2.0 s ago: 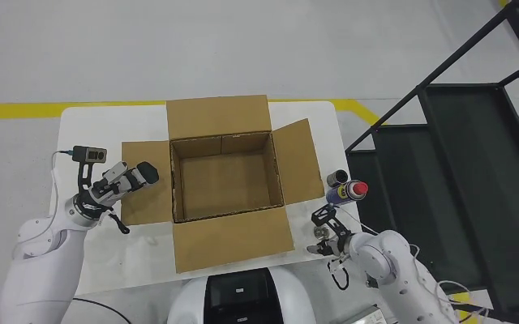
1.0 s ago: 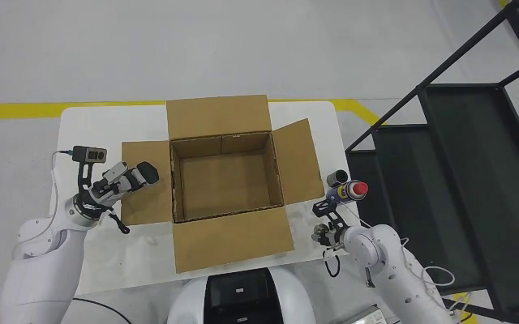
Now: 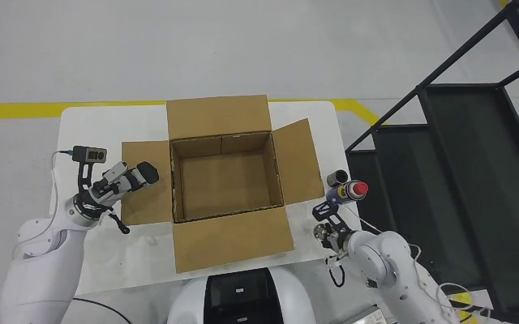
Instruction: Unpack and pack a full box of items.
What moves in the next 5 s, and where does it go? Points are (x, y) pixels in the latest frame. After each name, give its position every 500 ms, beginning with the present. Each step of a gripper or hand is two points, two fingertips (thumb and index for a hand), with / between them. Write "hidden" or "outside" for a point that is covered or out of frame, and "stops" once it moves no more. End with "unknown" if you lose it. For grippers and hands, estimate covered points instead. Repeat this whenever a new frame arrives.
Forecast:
silver metal flange: (321, 232) (312, 245) (290, 221) (259, 200) (252, 192) (253, 187) stops
robot's right gripper: (319, 234)/(324, 231) (310, 250)/(314, 245) (290, 224)/(294, 217) (258, 204)/(261, 198) (247, 185)/(251, 180) (246, 184)/(251, 179) (226, 197)/(257, 166) (262, 205)/(293, 162) (300, 200)/(331, 164) (313, 192)/(344, 160) (344, 202)/(383, 184)

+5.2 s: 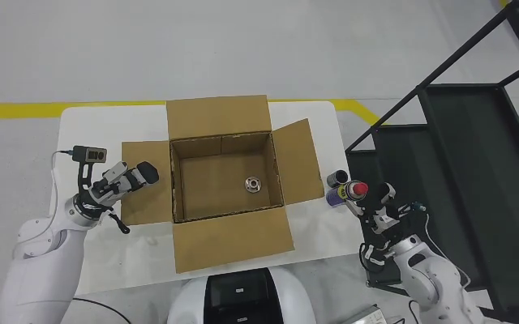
blue spray can with red cap: (345, 193) (345, 193) (345, 193) (345, 193) (345, 193) (344, 192) (366, 197) (362, 179) (303, 174) (292, 169) (281, 170)
robot's right gripper: (343, 202)/(382, 184) (343, 202)/(382, 184) (344, 206)/(384, 188) (336, 206)/(374, 188) (328, 200)/(365, 185) (333, 192)/(355, 183) (357, 197)/(375, 187) (361, 185)/(377, 162) (297, 183)/(306, 157) (284, 175)/(293, 152) (272, 177)/(281, 154)

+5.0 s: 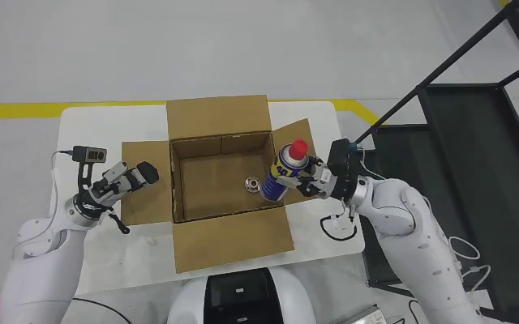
blue spray can with red cap: (284, 171) (242, 164) (234, 173) (229, 182) (211, 189) (209, 190) (212, 188) (217, 185) (221, 184) stops
robot's right gripper: (276, 177)/(285, 154) (230, 162)/(239, 150) (218, 175)/(232, 167) (214, 182)/(229, 175) (200, 178)/(226, 163) (249, 172)/(265, 134) (316, 170)/(348, 148) (318, 176)/(352, 163) (322, 173)/(357, 163) (323, 176)/(360, 172) (320, 177)/(355, 174)

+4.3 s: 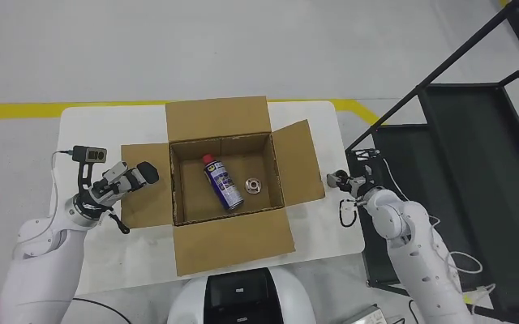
short gray metal tube: (337, 178) (337, 178) (336, 178) (338, 174) (342, 146) (282, 147) (239, 160) (239, 164) stops
robot's right gripper: (325, 176)/(363, 171) (321, 176)/(357, 173) (322, 176)/(350, 174) (329, 172)/(343, 170) (338, 144)/(356, 139) (270, 146)/(287, 131) (231, 167)/(242, 152) (229, 167)/(240, 154) (230, 169)/(241, 155) (222, 179)/(248, 146) (232, 194)/(255, 154)

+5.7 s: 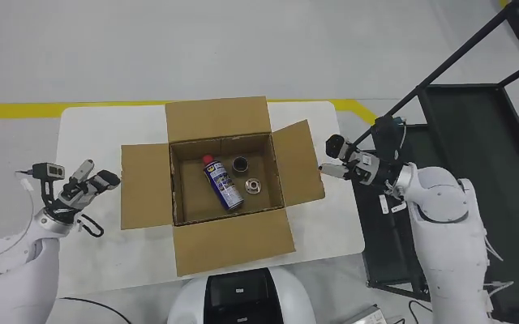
cardboard box: (226, 181) (226, 181) (226, 181) (226, 181) (226, 181) (226, 181) (222, 179) (221, 167) stops
robot's left gripper: (117, 171)/(88, 162) (147, 166)/(116, 162) (184, 174)/(155, 168) (188, 172)/(168, 166) (188, 172)/(184, 176) (178, 163)/(156, 173) (174, 163)/(152, 174) (164, 157)/(139, 167) (180, 178)/(159, 188) (193, 190)/(185, 198) (188, 191)/(179, 202)
robot's right gripper: (321, 170)/(327, 141) (333, 164)/(336, 149) (310, 184)/(310, 167) (263, 212)/(264, 187) (256, 208)/(261, 181) (296, 225)/(305, 201) (277, 267)/(276, 232) (274, 246)/(273, 209) (262, 218)/(271, 186) (271, 167)/(285, 142) (259, 138)/(276, 128)

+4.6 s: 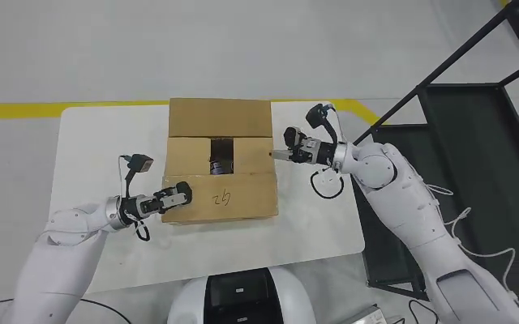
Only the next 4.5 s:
cardboard box: (221, 165) (220, 168) (220, 170) (219, 173) (216, 177) (213, 182) (210, 187) stops
robot's left gripper: (192, 190)/(184, 199) (188, 193)/(180, 203) (190, 193)/(184, 202) (193, 194)/(187, 204) (196, 197)/(192, 210) (198, 196)/(193, 210) (199, 195)/(195, 207) (198, 195)/(194, 207) (191, 183)/(182, 194) (176, 176)/(175, 180)
robot's right gripper: (270, 156)/(285, 134) (257, 136)/(273, 129) (257, 127)/(266, 119) (261, 139)/(268, 118) (267, 171)/(273, 134) (266, 195)/(269, 153) (267, 187)/(273, 145) (253, 194)/(258, 152) (246, 205)/(253, 170) (248, 203)/(254, 168)

